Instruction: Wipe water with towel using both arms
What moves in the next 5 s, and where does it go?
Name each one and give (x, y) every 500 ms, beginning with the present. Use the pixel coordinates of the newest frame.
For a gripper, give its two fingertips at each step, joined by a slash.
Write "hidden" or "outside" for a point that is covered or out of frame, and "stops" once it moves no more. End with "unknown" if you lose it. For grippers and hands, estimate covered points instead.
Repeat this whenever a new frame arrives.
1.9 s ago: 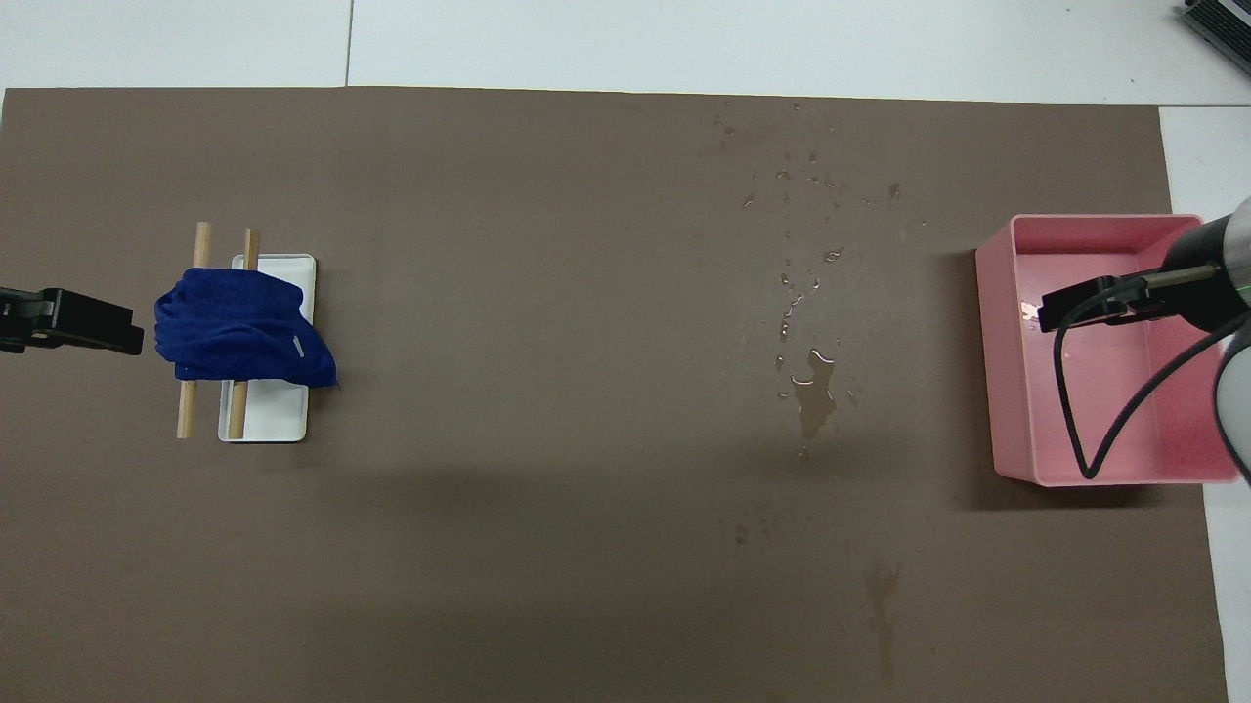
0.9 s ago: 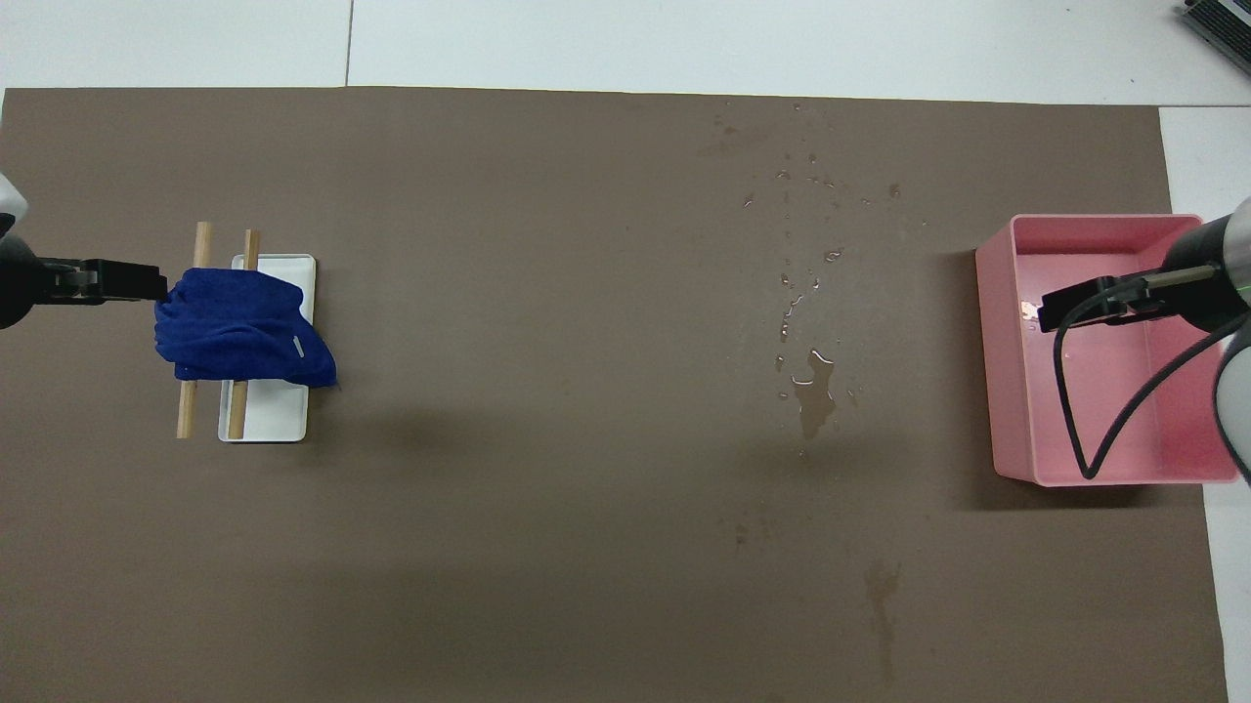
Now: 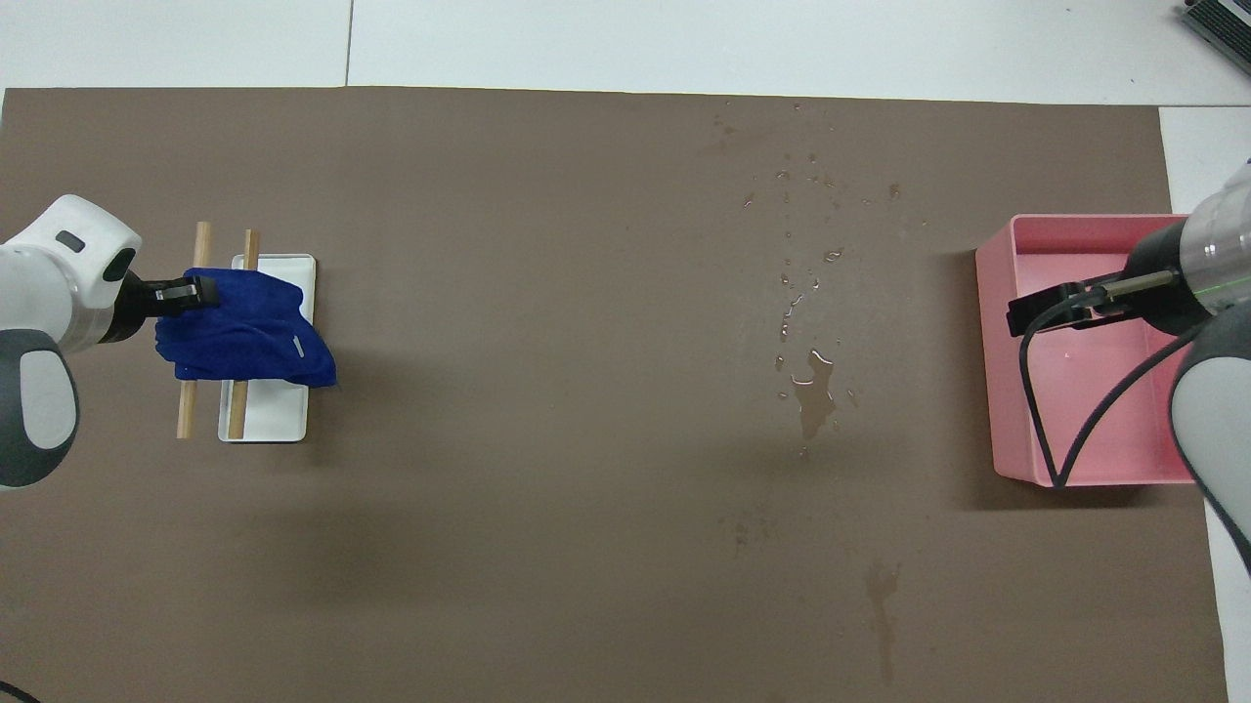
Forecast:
blue towel: (238, 326) (237, 324) (233, 328) (212, 316) (444, 289) (588, 275) (678, 307) (690, 308) (685, 307) (713, 326) (793, 363)
robot's left gripper: (212, 293)/(160, 303) (181, 299)/(173, 300) (188, 303)/(181, 305) (202, 264)/(195, 269) (419, 254)/(416, 263) (553, 250)/(553, 260) (651, 280)/(651, 290) (661, 283)/(662, 293) (666, 284)/(666, 294) (617, 248)/(586, 325) (396, 254)/(306, 285)
robot's right gripper: (1117, 308)/(1017, 324) (1106, 302)/(1009, 322) (1026, 317)/(939, 318) (952, 329)/(871, 308) (850, 345)/(789, 284) (735, 336)/(718, 242) (692, 345)/(685, 246) (700, 342)/(692, 249) (691, 311)/(685, 281) (713, 354)/(700, 338) (838, 386)/(820, 389)

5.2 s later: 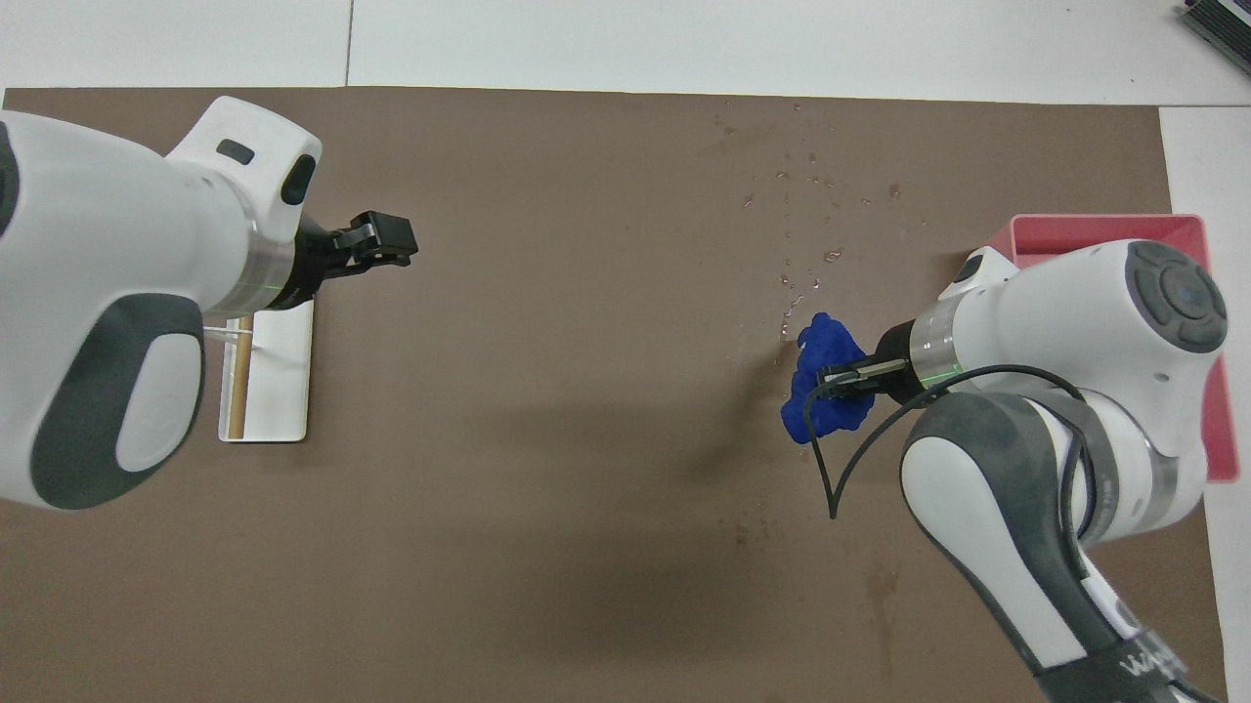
blue towel: (827, 379) (813, 414) (816, 407) (819, 384) (816, 351) (804, 313) (797, 294) (808, 316) (818, 384) (828, 427) (873, 423)
robot's left gripper: (278, 270)/(176, 278) (184, 310)/(81, 307) (163, 323)/(54, 317) (150, 324)/(38, 319) stops
robot's right gripper: (845, 411)/(828, 415) (820, 430)/(803, 434) (819, 430)/(803, 434) (826, 392)/(810, 400) (832, 354)/(817, 362) (813, 311)/(798, 320) (810, 294)/(794, 303) (839, 351)/(823, 357) (840, 437)/(823, 440) (854, 461)/(837, 463) (934, 431)/(914, 436)

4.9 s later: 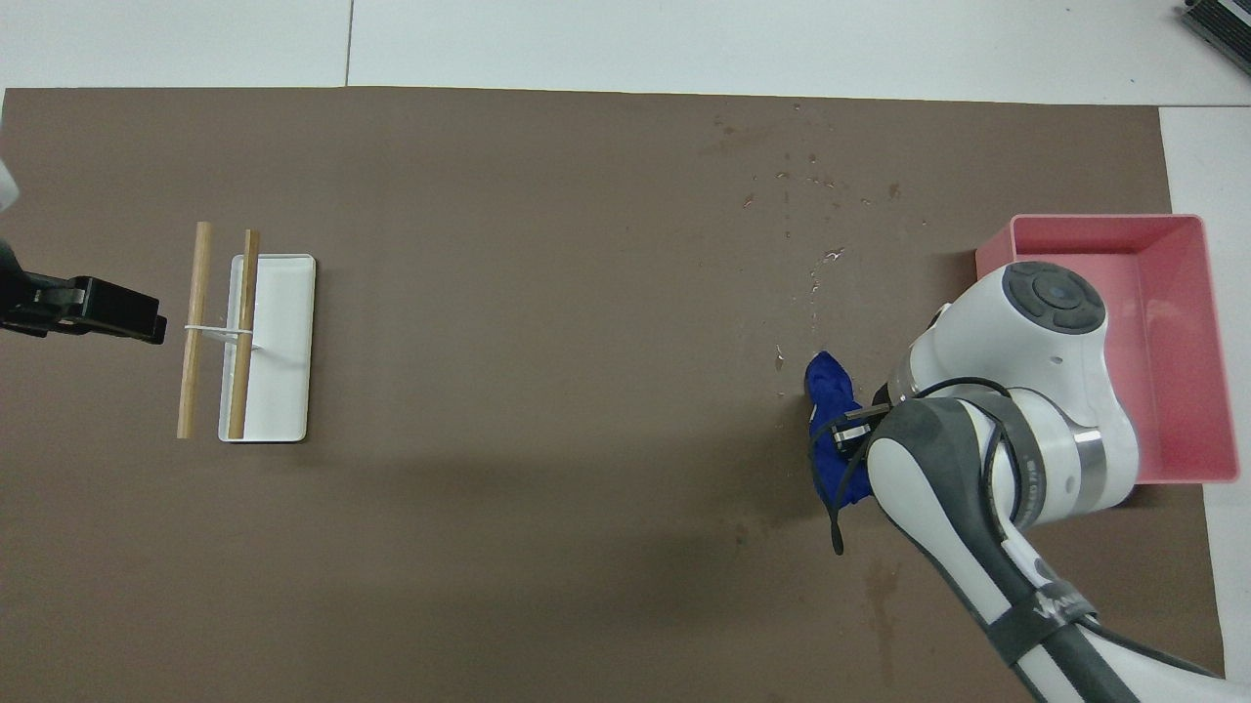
blue towel: (839, 430) (1079, 381) (1202, 351) (1153, 351) (1081, 379) stops
robot's right gripper: (916, 437)/(897, 442) (1117, 383)/(1096, 394) outside/(1249, 364) (1196, 352)/(1176, 365) (1214, 300)/(1142, 351) (1111, 288)/(1021, 334) (1111, 308)/(1016, 351) (1072, 320)/(973, 351) (1078, 311)/(979, 339) (1096, 314)/(998, 338) (1095, 317)/(998, 343)

